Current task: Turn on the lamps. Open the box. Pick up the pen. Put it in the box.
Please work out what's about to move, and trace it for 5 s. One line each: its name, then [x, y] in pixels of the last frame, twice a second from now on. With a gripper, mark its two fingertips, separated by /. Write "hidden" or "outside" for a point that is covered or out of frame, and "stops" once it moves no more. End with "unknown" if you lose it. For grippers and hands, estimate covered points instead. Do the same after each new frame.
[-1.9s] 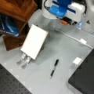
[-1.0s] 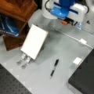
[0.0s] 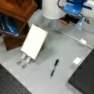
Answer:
gripper: [72, 16]/[85, 20] [79, 22]/[92, 27] [84, 25]/outside [83, 24]/outside [83, 22]/outside [84, 23]/outside [88, 24]/[89, 24] [86, 26]/[86, 26] [83, 30]/[83, 30] [81, 34]/[81, 34] [80, 38]/[80, 38]

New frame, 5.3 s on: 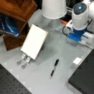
gripper: [80, 40]/[80, 40] [79, 41]/[79, 41] [80, 41]/[80, 41] [81, 38]/[81, 38] [81, 33]/[81, 33] [83, 29]/[83, 29] [82, 27]/[86, 28] [80, 26]/[90, 30] [79, 29]/[91, 34] [77, 33]/[89, 37] [75, 40]/[86, 43]

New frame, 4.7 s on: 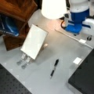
gripper: [76, 35]/[88, 39] [73, 42]/[85, 45] [72, 48]/[83, 49] [72, 52]/[82, 52] [72, 55]/[82, 55] [71, 59]/[81, 59] [72, 60]/[82, 59] [74, 60]/[83, 58] [76, 61]/[85, 58] [77, 62]/[86, 59] [78, 62]/[84, 60]

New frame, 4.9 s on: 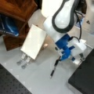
black box lid with white tab: [86, 76] [86, 76] [86, 76] [86, 75] [88, 74] [91, 78] [92, 81] [92, 81] hidden hidden hidden
gripper: [78, 62]/[84, 60] [80, 61]/[81, 61] [80, 61]/[81, 61] [82, 60]/[83, 59] [86, 58]/[87, 57] [92, 56]/outside outside outside outside outside outside

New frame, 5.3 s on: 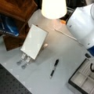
gripper: outside outside outside outside outside [85, 50]/outside [71, 48]/[86, 52] [61, 50]/[75, 55] [55, 50]/[69, 56] [52, 51]/[67, 55] [51, 53]/[66, 54]

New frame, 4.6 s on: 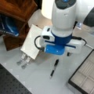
gripper: [52, 51]/[67, 55] [51, 53]/[66, 54] [49, 56]/[64, 55] [48, 58]/[62, 55] [49, 61]/[62, 57] [48, 64]/[60, 60] [47, 66]/[59, 63] [48, 67]/[60, 64] [49, 69]/[61, 66] [49, 70]/[61, 67] [51, 69]/[59, 68]

